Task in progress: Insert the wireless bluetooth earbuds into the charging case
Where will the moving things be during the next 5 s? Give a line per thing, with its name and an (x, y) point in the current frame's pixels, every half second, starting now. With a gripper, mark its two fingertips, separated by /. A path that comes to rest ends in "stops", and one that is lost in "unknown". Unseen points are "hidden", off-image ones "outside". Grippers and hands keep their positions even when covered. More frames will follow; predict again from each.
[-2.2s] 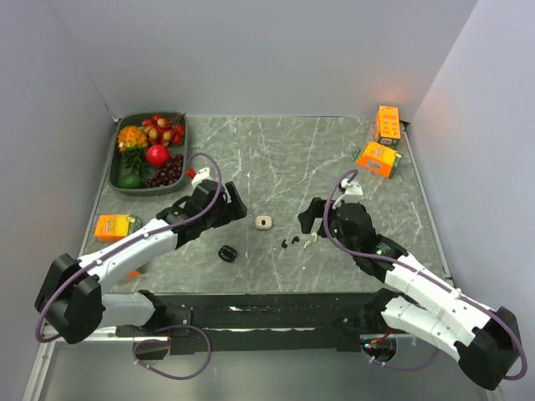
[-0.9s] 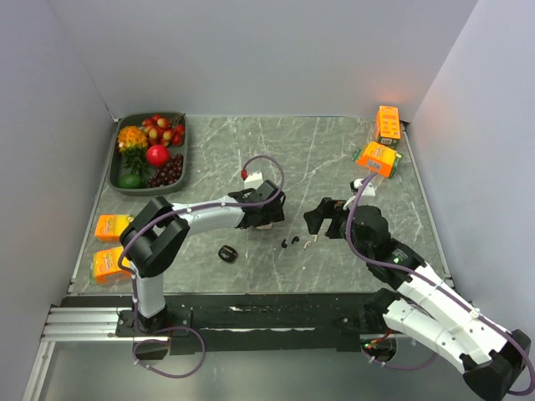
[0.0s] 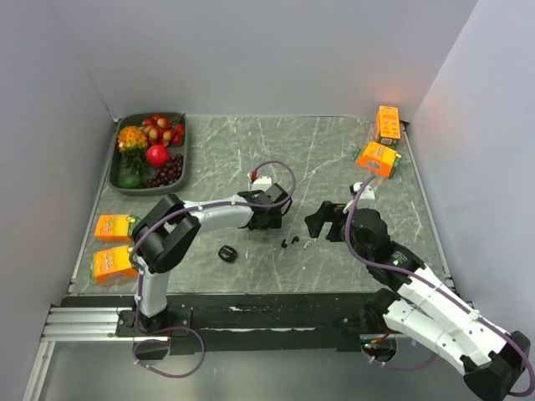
robot's left gripper: (246, 224)/(270, 224) (248, 225)/(271, 226) (253, 226)/(270, 226) (251, 227)/(267, 228) (255, 217)/(269, 223) (253, 218)/(265, 232) (259, 221)/(270, 236) (261, 225)/(272, 241) (261, 225)/(272, 240) (260, 225)/(271, 240) (256, 224)/(267, 239)
robot's right gripper: (307, 218)/(331, 218) (307, 218)/(332, 218) (307, 218)/(333, 218) (308, 218)/(333, 219) (308, 212)/(332, 213) (298, 213)/(318, 208) (275, 232)/(293, 222) (264, 229)/(278, 221) (264, 232)/(276, 224) (265, 231)/(270, 228) (261, 229)/(266, 226)

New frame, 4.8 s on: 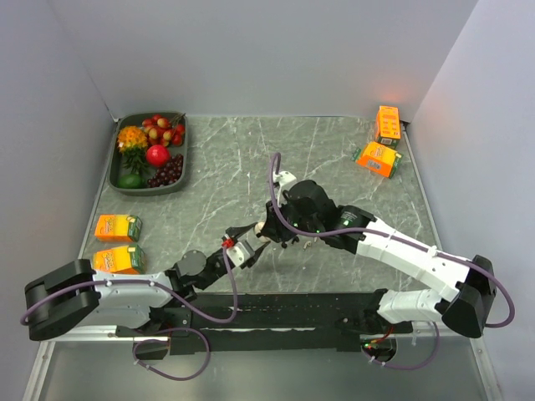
beige charging case: (262, 231) (259, 230) (261, 231) (261, 231) (259, 229) (258, 228) (259, 230) (260, 231) (264, 231) (273, 227) (278, 230)
robot's left gripper: (259, 225)/(270, 241) (255, 223)/(267, 238) (257, 224)/(269, 240) (256, 223)/(268, 239) (253, 223)/(265, 239) (251, 223)/(263, 238) (252, 225)/(265, 240) (254, 225)/(267, 241) (250, 219)/(271, 244) (236, 209)/(261, 229) (255, 229)/(271, 256)
robot's right gripper: (263, 231)/(268, 228) (262, 228)/(266, 225) (264, 229)/(267, 226) (264, 228)/(267, 225) (265, 224)/(271, 221) (267, 222)/(277, 216) (261, 222)/(270, 218) (261, 223)/(265, 222) (266, 222)/(266, 222) (278, 208)/(278, 208) (281, 220)/(281, 219)

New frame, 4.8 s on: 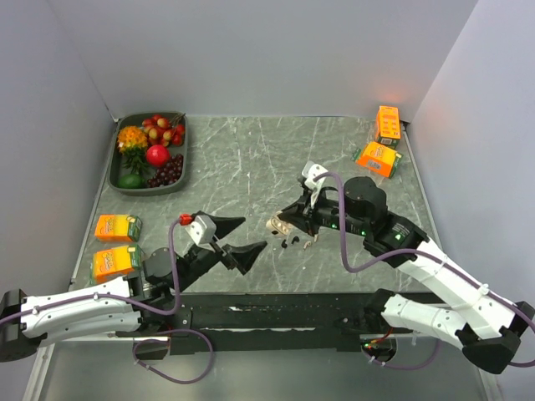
beige charging case: (278, 225) (277, 238) (277, 251) (276, 262) (276, 263) (274, 260) (271, 252) (257, 246) (240, 238) stops
robot's left gripper: (245, 219)/(266, 241) (258, 234)/(273, 263) (268, 243)/(278, 271) (275, 252)/(281, 277) (278, 260)/(281, 275) (280, 265)/(281, 274) (275, 256)/(278, 264) (260, 251)/(264, 258) (248, 238)/(253, 245) stops
robot's right gripper: (280, 213)/(280, 213) (278, 237)/(278, 236) (272, 249)/(272, 248) (271, 251)/(271, 250) (269, 253)/(269, 252) (269, 255)/(269, 250) (270, 261)/(272, 227) (293, 210)/(293, 210) (308, 230)/(308, 230) (318, 230)/(323, 231) (312, 231)/(320, 232)

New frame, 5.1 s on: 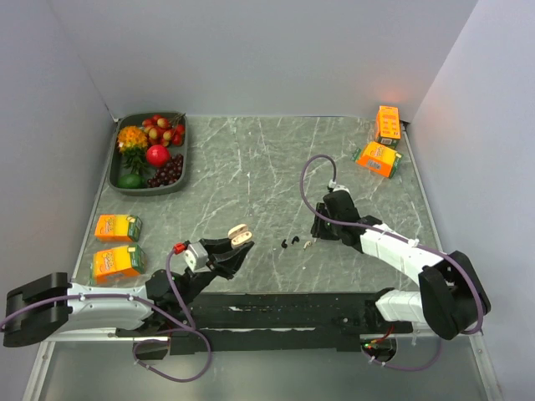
beige charging case: (240, 235) (241, 236) (242, 236) (242, 236) (242, 236) (241, 236) (242, 235) (243, 234) (235, 230) (227, 227) (225, 226)
beige earbud: (307, 245) (307, 245) (307, 245) (307, 245) (307, 244) (306, 241) (299, 243) (288, 251) hidden hidden hidden
robot's left gripper: (248, 235)/(253, 242) (249, 237)/(255, 243) (250, 237)/(255, 244) (249, 237)/(255, 243) (249, 237)/(254, 243) (249, 236)/(254, 243) (248, 236)/(254, 242) (249, 235)/(255, 241) (241, 229)/(246, 235) (233, 227)/(239, 231) (233, 227)/(239, 231)
robot's right gripper: (311, 231)/(320, 232) (306, 236)/(314, 236) (305, 240)/(312, 240) (305, 241)/(311, 241) (306, 242)/(310, 242) (307, 241)/(307, 241) (309, 230)/(309, 230) (312, 216)/(312, 216) (284, 246)/(292, 243) (278, 253)/(287, 248) (281, 254)/(291, 249)

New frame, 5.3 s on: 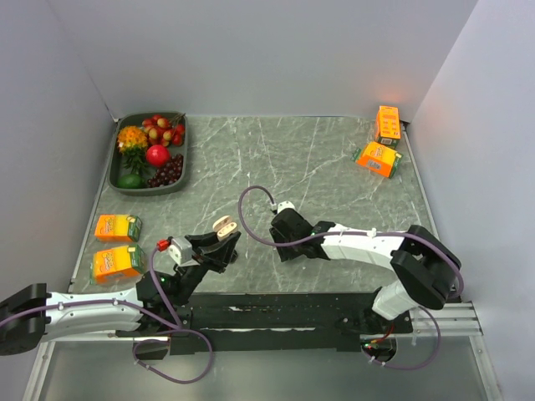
beige charging case: (225, 226) (223, 226) (223, 226) (224, 226) (230, 226) (238, 226) (247, 237) (244, 239) (241, 241) (251, 245) (259, 247)
beige earbud: hidden hidden hidden hidden hidden (279, 222) (279, 232) (280, 240) (280, 249) (274, 255) (271, 257)
robot's left gripper: (233, 227)/(239, 232) (232, 226)/(238, 231) (232, 227)/(238, 231) (232, 226)/(238, 231) (237, 226)/(243, 231) (242, 226)/(249, 232) (255, 236)/(259, 243) (254, 237)/(257, 246) (252, 238)/(255, 248) (264, 243)/(266, 253) (271, 245)/(274, 256)
robot's right gripper: (280, 254)/(290, 249) (281, 254)/(289, 250) (283, 253)/(286, 252) (284, 248)/(287, 246) (287, 215)/(290, 214) (281, 222)/(281, 221) (281, 231)/(280, 231) (286, 241)/(284, 240) (283, 251)/(280, 249) (278, 258)/(275, 255) (273, 258)/(271, 256)

